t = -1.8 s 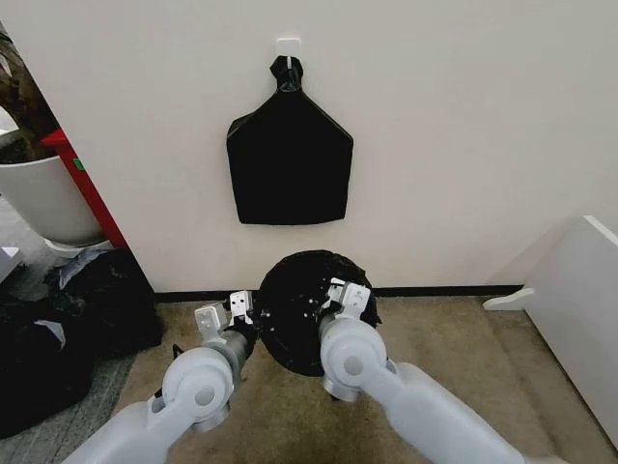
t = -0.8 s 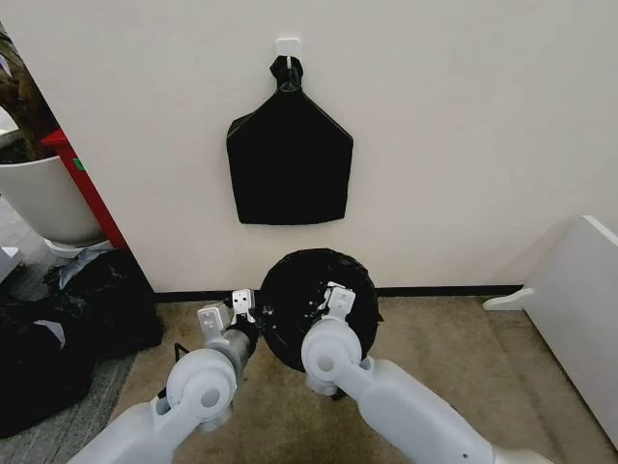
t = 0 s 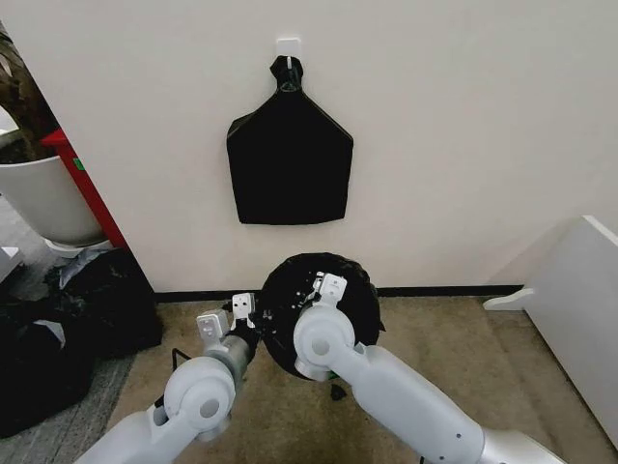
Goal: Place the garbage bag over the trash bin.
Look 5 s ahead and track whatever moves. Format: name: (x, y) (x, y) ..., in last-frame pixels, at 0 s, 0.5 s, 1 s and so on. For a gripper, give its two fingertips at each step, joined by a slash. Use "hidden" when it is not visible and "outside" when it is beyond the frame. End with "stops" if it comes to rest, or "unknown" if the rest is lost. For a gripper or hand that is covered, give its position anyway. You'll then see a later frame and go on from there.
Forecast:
robot's right gripper: (306, 294)/(306, 294) (315, 296)/(315, 296) (306, 316)/(306, 316) (310, 299)/(309, 299) (328, 298)/(327, 297) (312, 302)/(312, 302) (309, 316)/(309, 316) (317, 295)/(317, 295) (328, 297)/(328, 297) (324, 297)/(324, 297) (306, 297)/(306, 297)

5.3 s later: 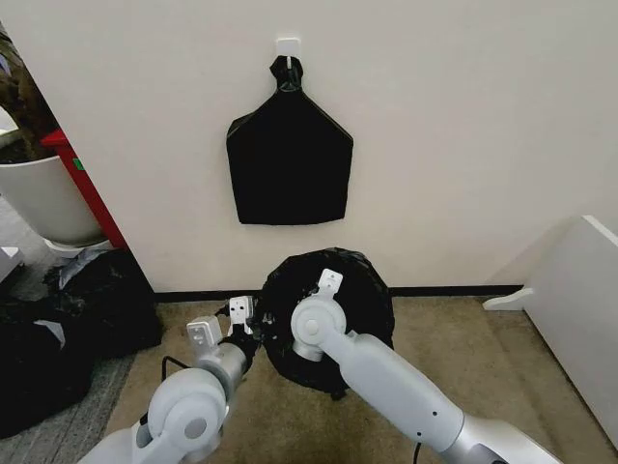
black garbage bag: (327, 320) (325, 325) (325, 324) (326, 320) (324, 314) (313, 303) (304, 290) (302, 285) (299, 280) (303, 280) (305, 279)
white trash bin: (328, 320) (326, 324) (326, 323) (327, 319) (325, 314) (314, 304) (306, 292) (309, 290) (313, 287) (317, 286) (319, 285)
robot's left gripper: (276, 307)/(277, 307) (276, 311)/(276, 311) (277, 314)/(277, 314) (276, 306)/(276, 306) (276, 305)/(276, 305) (266, 301)/(266, 301) (267, 303)/(267, 303) (275, 323)/(275, 323) (274, 312)/(274, 312) (278, 313)/(278, 313) (279, 312)/(279, 311)
robot's right gripper: (317, 294)/(317, 293) (313, 296)/(313, 296) (318, 289)/(318, 289) (311, 301)/(311, 301) (307, 298)/(307, 298) (298, 286)/(298, 286) (329, 245)/(327, 245) (391, 262)/(381, 258) (381, 321)/(365, 308) (352, 323)/(327, 313) (362, 331)/(338, 319)

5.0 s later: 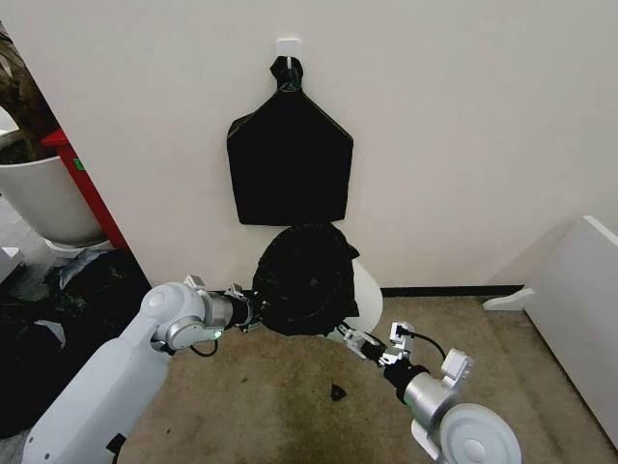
black garbage bag: (305, 279) (309, 297) (313, 314) (316, 328) (318, 327) (321, 328) (325, 331) (318, 321) (320, 343) (326, 355) (335, 352)
white trash bin: (319, 285) (322, 299) (326, 313) (330, 323) (334, 322) (338, 322) (340, 325) (323, 319) (321, 342) (326, 355) (333, 354)
robot's left gripper: (279, 312)/(279, 311) (279, 312)/(279, 312) (284, 312)/(284, 312) (287, 307)/(287, 307) (289, 304)/(289, 304) (292, 304)/(292, 304) (291, 306)/(291, 306) (278, 315)/(279, 315) (277, 342)/(278, 342) (284, 362)/(285, 362) (291, 357)/(291, 357)
robot's right gripper: (362, 331)/(338, 319) (369, 335)/(345, 324) (394, 302)/(372, 284) (398, 285)/(374, 274) (385, 283)/(357, 278) (397, 283)/(370, 275) (400, 278)/(375, 269) (397, 256)/(368, 246) (418, 293)/(388, 281) (436, 310)/(406, 297) (437, 308)/(408, 294)

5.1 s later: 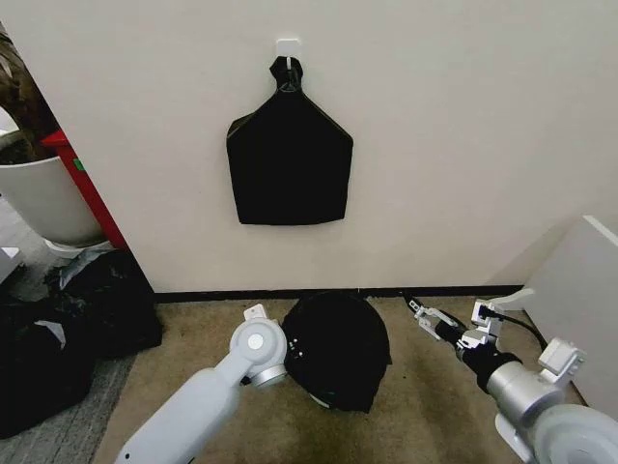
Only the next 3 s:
robot's left gripper: (291, 358)/(291, 358) (289, 362)/(289, 362) (278, 368)/(296, 359) (264, 371)/(297, 353) (261, 365)/(295, 347) (275, 317)/(308, 314) (165, 246)/(206, 258)
robot's right gripper: (437, 308)/(408, 294) (438, 309)/(409, 295) (436, 308)/(407, 294) (429, 308)/(399, 293) (420, 309)/(389, 295) (428, 317)/(397, 303) (441, 305)/(406, 298)

